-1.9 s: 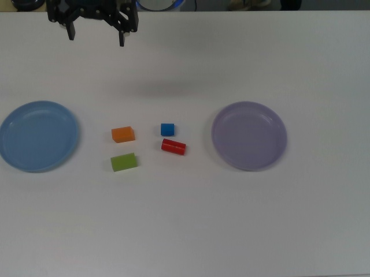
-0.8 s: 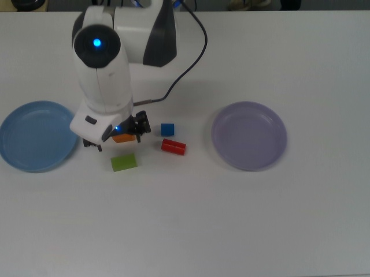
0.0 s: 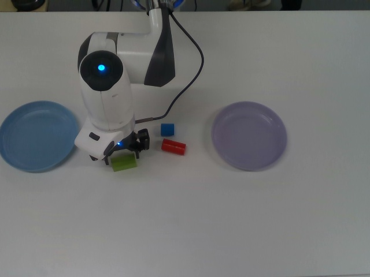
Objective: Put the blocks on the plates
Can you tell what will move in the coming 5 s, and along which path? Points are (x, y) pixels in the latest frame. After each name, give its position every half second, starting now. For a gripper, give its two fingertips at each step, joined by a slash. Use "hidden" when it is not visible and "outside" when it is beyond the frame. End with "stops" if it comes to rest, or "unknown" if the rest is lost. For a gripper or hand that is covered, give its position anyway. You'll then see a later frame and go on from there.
green rectangular block: (124, 162) (109, 163) (35, 136) (36, 144) (40, 149) stops
orange block: hidden (123, 134) (123, 134) (123, 134) (123, 134) (123, 134) (123, 134) (123, 134) (122, 135) (68, 123) (47, 120)
gripper: (108, 162)/(137, 156) (97, 161)/(122, 158) (22, 132)/(48, 132) (24, 143)/(49, 142) (18, 141)/(55, 139) (75, 121)/(108, 112) (111, 133)/(143, 123) (110, 135)/(136, 127) (113, 136)/(131, 130) (60, 123)/(81, 120) (35, 118)/(54, 116)

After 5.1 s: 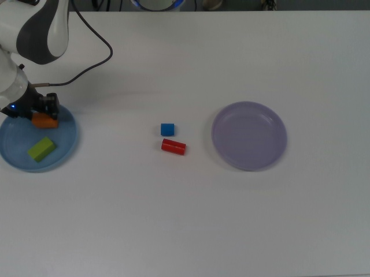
red cylinder block: (173, 147) (173, 147) (173, 147) (173, 147) (173, 147) (174, 146) (174, 145) (175, 144) (174, 142) (182, 141) (230, 133)
gripper: (36, 119)/(55, 117) (32, 121)/(65, 117) (101, 133)/(135, 133) (149, 137)/(182, 144) (160, 146)/(193, 153) (148, 147)/(180, 155) (151, 146)/(183, 153) (161, 146)/(194, 150) (160, 144)/(184, 141) (164, 144)/(187, 141) (215, 134)/(238, 128)

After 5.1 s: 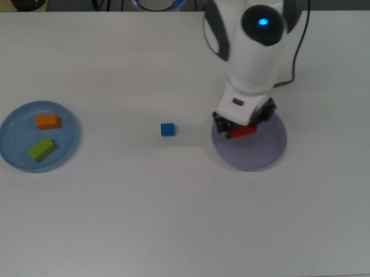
red cylinder block: (242, 131) (250, 140) (240, 146) (241, 151) stops
small blue block: (168, 130) (168, 130) (168, 130) (168, 130) (168, 130) (169, 130) (175, 126) (230, 118) (247, 130) (247, 133) (247, 133)
gripper: (228, 135)/(251, 129) (237, 145)/(260, 141) (229, 147)/(260, 141) (191, 141)/(224, 140) (160, 135)/(192, 132) (159, 132)/(180, 130) (168, 130)/(182, 129) (220, 122)/(233, 120) (239, 134)/(253, 131) (233, 135)/(265, 132) (178, 102)/(215, 105)

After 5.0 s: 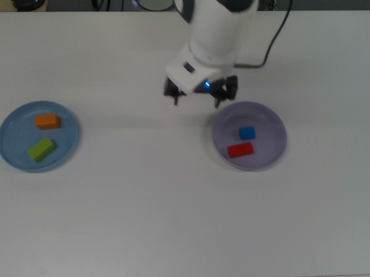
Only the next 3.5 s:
gripper: (178, 102)/(215, 105) (139, 40)/(183, 46) (130, 41)/(173, 44) (118, 30)/(162, 36) (120, 31)/(165, 36) stops

